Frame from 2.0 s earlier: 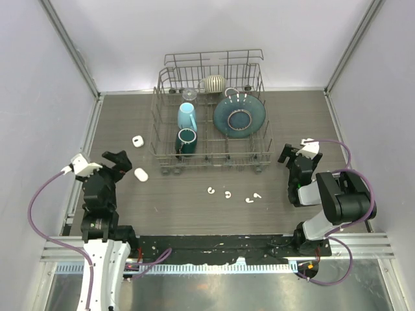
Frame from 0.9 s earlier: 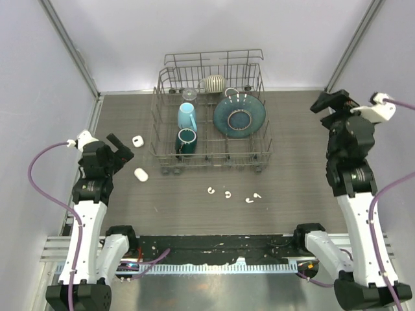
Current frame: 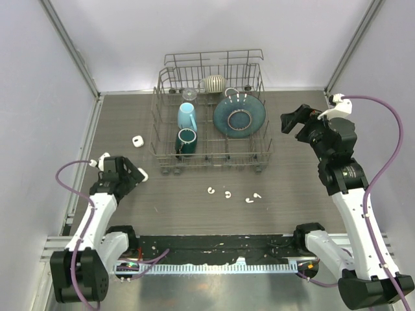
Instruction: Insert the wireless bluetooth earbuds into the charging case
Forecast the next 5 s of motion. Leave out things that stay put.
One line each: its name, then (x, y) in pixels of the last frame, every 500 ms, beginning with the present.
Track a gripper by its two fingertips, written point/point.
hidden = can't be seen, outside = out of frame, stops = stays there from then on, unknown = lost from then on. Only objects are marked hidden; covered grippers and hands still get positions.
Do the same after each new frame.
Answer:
white oval charging case: (141, 174) (141, 174) (140, 175) (147, 179) (170, 193) hidden hidden (201, 208) stops
robot's left gripper: (125, 191)/(140, 177) (133, 179)/(149, 167) (132, 181)/(146, 172) (143, 181)/(152, 177) (167, 192)/(176, 192) (195, 205)/(203, 211) (186, 195)/(204, 207) (163, 177)/(187, 182) (145, 175)/(169, 172) (145, 180)/(168, 176) (146, 181)/(169, 178)
robot's right gripper: (284, 116)/(306, 122) (289, 116)/(313, 122) (288, 118)/(313, 123) (289, 118)/(314, 123) (288, 118)/(313, 124) (288, 118)/(313, 124) (279, 121)/(303, 124) (232, 174)/(246, 157) (223, 217)/(225, 193) (215, 220)/(210, 197) (205, 213)/(196, 192)

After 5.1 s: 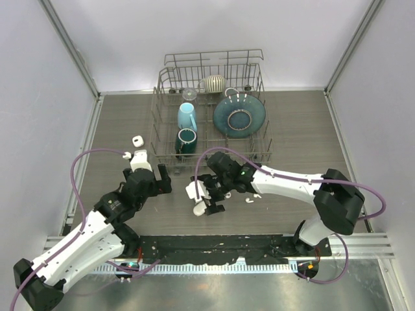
white oval charging case: (201, 208) (201, 208) (201, 208) (201, 208) (199, 207) (194, 205) (191, 188) (191, 181) (190, 178) (189, 173) (195, 167)
robot's left gripper: (146, 181)/(169, 178) (148, 180)/(170, 177) (147, 181)/(170, 178) (147, 181)/(169, 177) (147, 181)/(170, 178) (150, 182)/(172, 179) (173, 179)/(190, 182) (186, 178)/(194, 181) (191, 179)/(194, 180) (188, 172)/(191, 174) (191, 164)/(194, 168)
robot's right gripper: (205, 213)/(196, 192) (213, 218)/(203, 200) (208, 215)/(199, 197) (207, 214)/(199, 199) (204, 209)/(201, 201) (200, 209)/(198, 199) (192, 191)/(194, 181) (192, 187)/(195, 176) (194, 186)/(198, 175) (208, 154)/(226, 146) (225, 148)/(233, 159)

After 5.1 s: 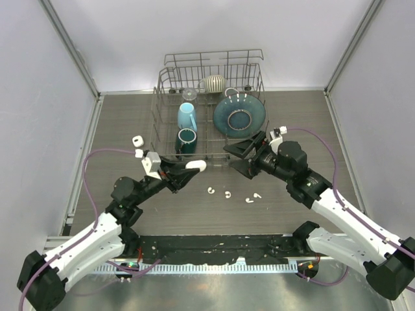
white oval charging case: (196, 166) (197, 164) (194, 162) (191, 161) (191, 160) stops
robot's left gripper: (195, 163)/(198, 167) (197, 160)/(199, 165) (193, 159)/(196, 164) (190, 158)/(193, 162) (191, 157)/(194, 162) (189, 155)/(193, 160) (189, 156)/(193, 161) (188, 151)/(194, 160) (190, 154)/(197, 163) stops
robot's right gripper: (225, 148)/(230, 162) (214, 149)/(215, 167) (197, 152)/(198, 169) (197, 143)/(197, 160) (189, 153)/(190, 166) (188, 154)/(189, 163) (189, 152)/(189, 161) (189, 152)/(189, 162) (189, 152)/(189, 162) (189, 152)/(189, 162) (193, 149)/(196, 165)

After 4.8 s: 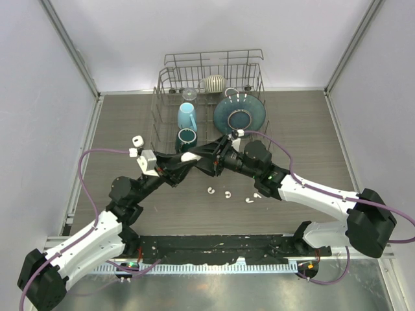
robot's left gripper: (192, 154)/(196, 160) (194, 156)/(198, 161) (195, 155)/(198, 161) (196, 157)/(199, 163) (198, 160)/(200, 167) (196, 161)/(199, 167) (195, 159)/(198, 165) stops
robot's right gripper: (189, 152)/(189, 162) (200, 145)/(207, 155) (202, 163)/(215, 164) (202, 161)/(216, 162) (203, 153)/(216, 157) (204, 148)/(214, 155) (208, 156)/(214, 163) (205, 158)/(208, 166) (202, 157)/(203, 165) (200, 160)/(200, 164) (201, 160)/(202, 163)

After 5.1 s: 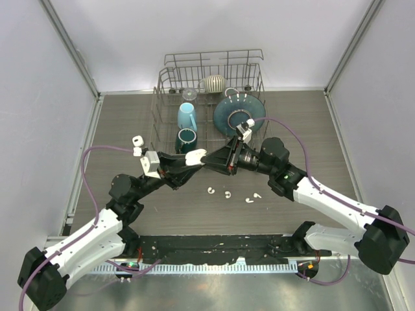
white oval charging case: (196, 157) (195, 157) (189, 158) (190, 159) (191, 160) (191, 160) (192, 160) (192, 160) (192, 160) (194, 163) (197, 166)
robot's right gripper: (202, 160)/(203, 163) (204, 159)/(208, 166) (232, 171)/(241, 175) (234, 193)/(241, 195) (230, 192)/(236, 193) (228, 190)/(233, 191) (231, 192)/(236, 193) (232, 193)/(237, 194) (229, 193)/(234, 194) (226, 193)/(227, 193) (221, 184)/(221, 184)

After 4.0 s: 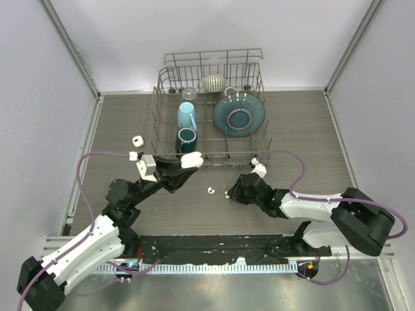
white oval charging case: (192, 160) (195, 163) (197, 166) (200, 170) (203, 173) (205, 176) stops
white curved earbud: (228, 194) (226, 192) (224, 190) (222, 188) (221, 186) (219, 184) (214, 183) (213, 183) stops
robot's left gripper: (193, 161)/(196, 167) (193, 161)/(196, 167) (193, 164)/(197, 169) (200, 170)/(202, 178) (203, 175)/(204, 183) (206, 177)/(207, 184) stops
robot's right gripper: (229, 193)/(233, 194) (226, 193)/(227, 193) (220, 180)/(220, 180) (218, 171)/(218, 171) (222, 177)/(222, 177) (219, 181)/(219, 181) (215, 181)/(215, 181) (214, 181)/(214, 181) (214, 179)/(214, 179) stops

